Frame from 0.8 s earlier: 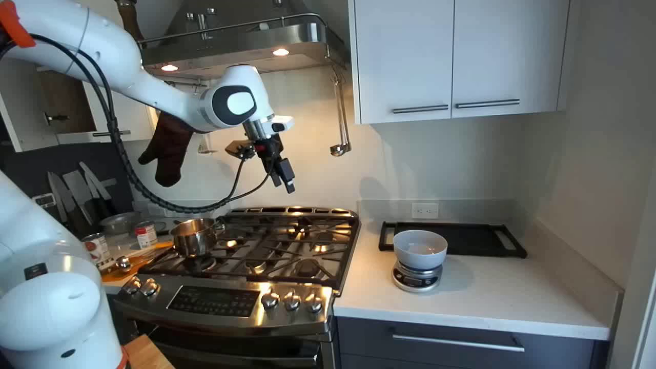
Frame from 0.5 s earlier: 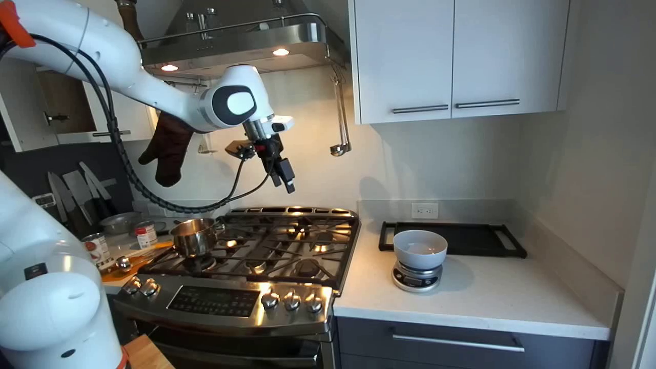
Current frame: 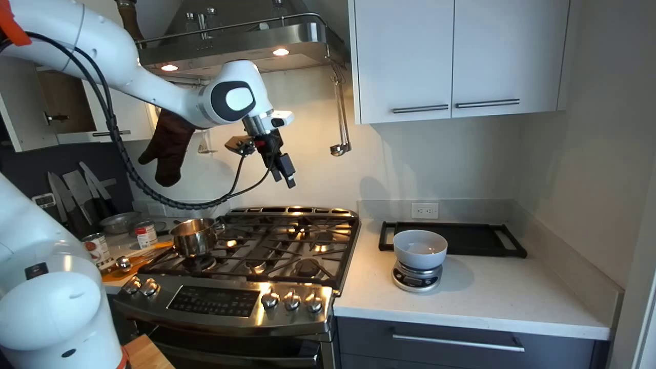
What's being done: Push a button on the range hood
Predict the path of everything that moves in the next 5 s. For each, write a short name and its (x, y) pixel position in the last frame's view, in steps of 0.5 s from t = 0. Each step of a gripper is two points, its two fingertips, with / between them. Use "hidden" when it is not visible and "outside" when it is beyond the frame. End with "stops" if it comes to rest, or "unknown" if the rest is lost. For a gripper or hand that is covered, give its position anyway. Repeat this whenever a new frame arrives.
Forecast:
gripper: (293, 187)/(280, 182) (284, 147)/(268, 141) (257, 100)/(235, 95) (233, 83)/(219, 82) (219, 71)/(219, 71) (201, 53)/(200, 53) (201, 53)/(201, 53) (195, 44)/(195, 44) (195, 44)/(194, 44) (200, 48)/(200, 48) (203, 47)/(202, 47)

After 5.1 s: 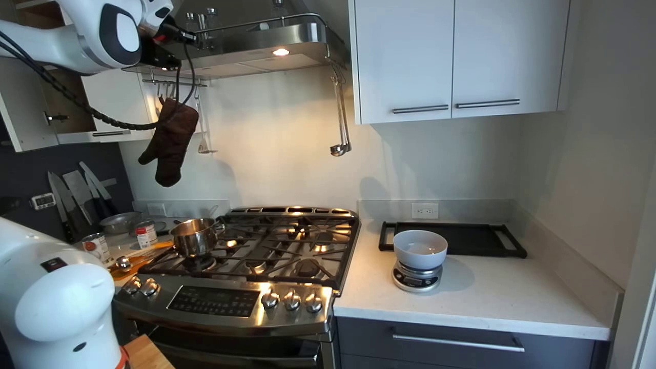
gripper: (203, 47)/(203, 46) (205, 50)/(205, 50) (208, 52)/(208, 52) (208, 52)/(208, 52) (208, 52)/(208, 52) (207, 54)/(207, 54) (197, 59)/(197, 59) (182, 76)/(178, 75) (173, 92)/(155, 87) (163, 107)/(140, 101) unknown

